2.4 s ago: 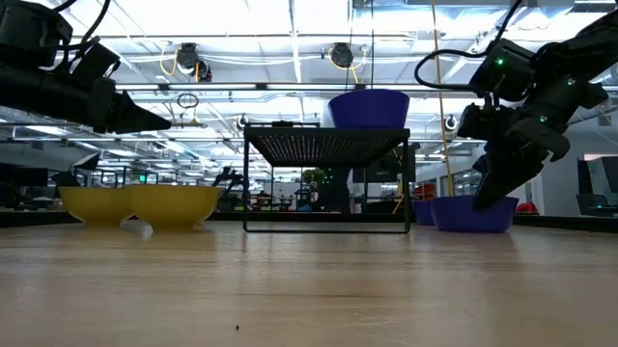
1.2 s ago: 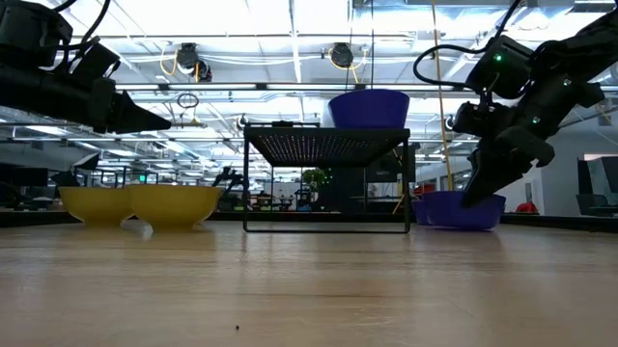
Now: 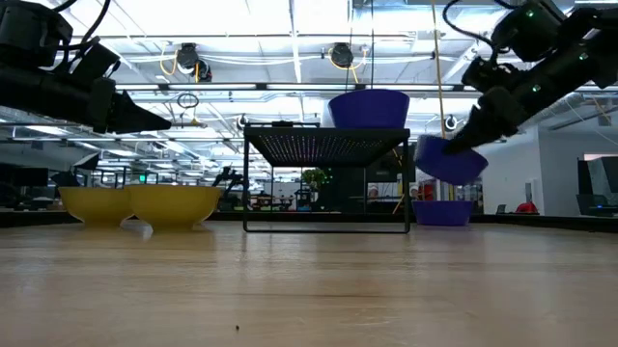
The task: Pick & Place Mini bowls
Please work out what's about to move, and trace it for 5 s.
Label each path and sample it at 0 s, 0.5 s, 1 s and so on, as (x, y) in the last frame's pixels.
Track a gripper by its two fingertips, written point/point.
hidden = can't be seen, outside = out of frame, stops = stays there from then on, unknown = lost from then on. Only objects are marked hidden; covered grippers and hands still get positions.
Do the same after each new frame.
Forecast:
purple bowl: (451, 160) (428, 120) (417, 91) (409, 66) (406, 48) (400, 34) (378, 34) (360, 40) (351, 40) (364, 67) (370, 72)
robot's right gripper: (445, 146)/(445, 146) (423, 108)/(423, 108) (417, 82)/(417, 82) (415, 44)/(415, 44) (420, 21)/(420, 21) (417, 11)/(417, 11) (391, 11)/(391, 11) (357, 43)/(357, 43) (358, 17)/(358, 17) (370, 48)/(370, 48) (375, 57)/(375, 57)

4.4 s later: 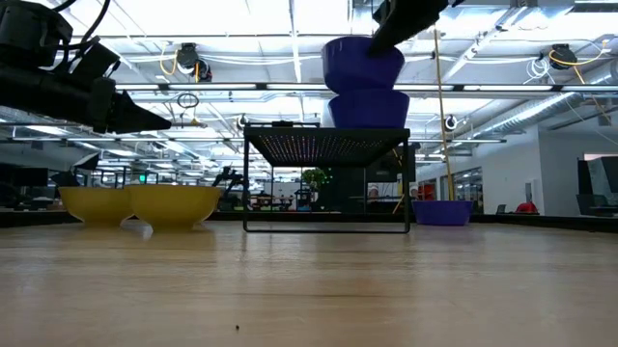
purple bowl: (363, 66) (370, 71) (371, 76) (373, 80) (374, 84) (374, 84) (373, 86) (373, 85) (374, 88) (376, 96) (380, 107)
robot's right gripper: (370, 48)/(370, 48) (375, 56)/(375, 56) (379, 60)/(379, 60) (376, 57)/(375, 59) (374, 53)/(371, 57) (368, 50)/(364, 56) (363, 61)/(360, 65) (356, 48)/(355, 51) (369, 47)/(369, 47) (378, 55)/(378, 55) (366, 37)/(366, 37)

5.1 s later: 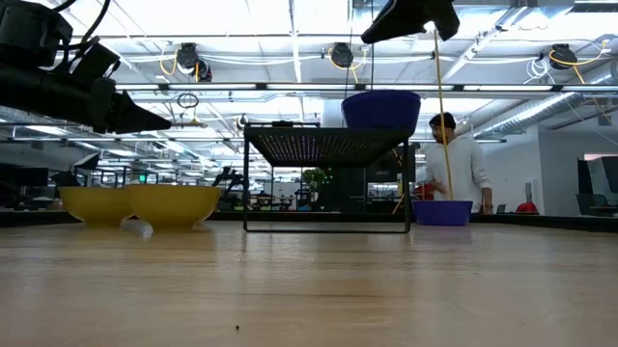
purple bowl: (380, 109) (380, 109) (379, 108) (373, 108) (368, 107) stops
purple bowl: (442, 213) (442, 213) (442, 213) (442, 213) (442, 213) (442, 213) (442, 213) (442, 213) (446, 208) (462, 212) (470, 214)
purple bowl: (380, 113) (380, 113) (379, 112) (373, 111) (368, 111) stops
robot's right gripper: (367, 38)/(367, 38) (428, 80)/(428, 80) (418, 117)/(418, 117) (410, 112)/(410, 112) (423, 110)/(423, 110) (432, 138)/(432, 138) (431, 167)/(435, 168) (439, 188)/(446, 189) (448, 209)/(454, 209) (447, 218)/(452, 220) (462, 220)/(464, 223)

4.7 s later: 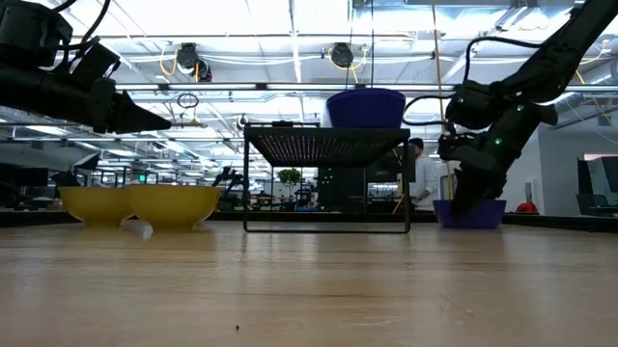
robot's right gripper: (450, 216)/(454, 220) (463, 223)/(466, 224) (457, 219)/(458, 219) (455, 216)/(455, 216) (449, 213)/(449, 213) (446, 211)/(446, 211) stops

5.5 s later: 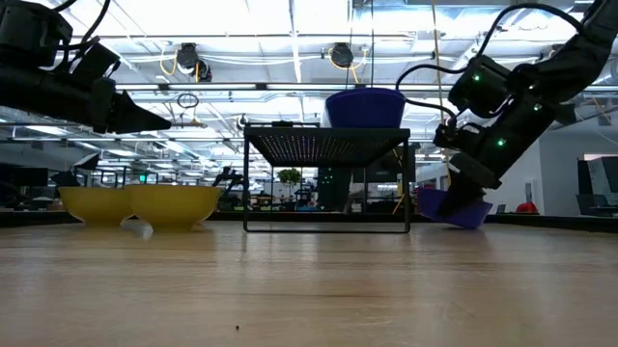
purple bowl: (454, 208) (444, 191) (425, 154) (402, 104) (384, 58) (366, 23) (346, 18) (364, 53) (363, 74) (366, 84) (365, 89)
robot's right gripper: (439, 212)/(439, 212) (439, 207)/(439, 207) (407, 163)/(407, 163) (391, 110)/(392, 110) (382, 56)/(382, 56) outside (344, 14)/(344, 14) (364, 50)/(364, 50) (361, 82)/(361, 82) (363, 82)/(363, 82) (358, 76)/(357, 79)

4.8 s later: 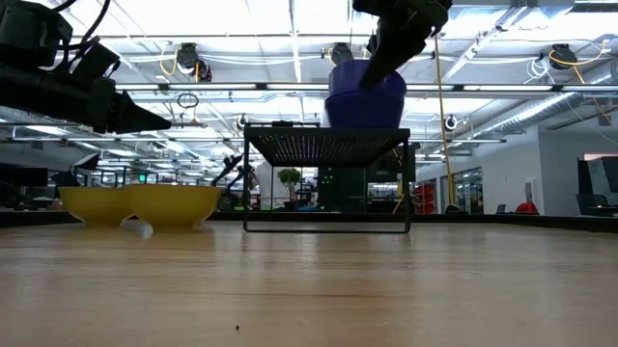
purple bowl: (367, 87) (363, 93) (362, 96) (362, 96) (362, 96) (362, 101) stops
robot's right gripper: (363, 81)/(362, 83) (347, 60)/(346, 66) (349, 36)/(349, 42) (327, 42)/(327, 42) (317, 57)/(317, 57) (317, 81)/(317, 81) (342, 21)/(342, 21) (408, 36)/(408, 36) (456, 72)/(456, 72) (468, 94)/(468, 94) (490, 73)/(490, 73)

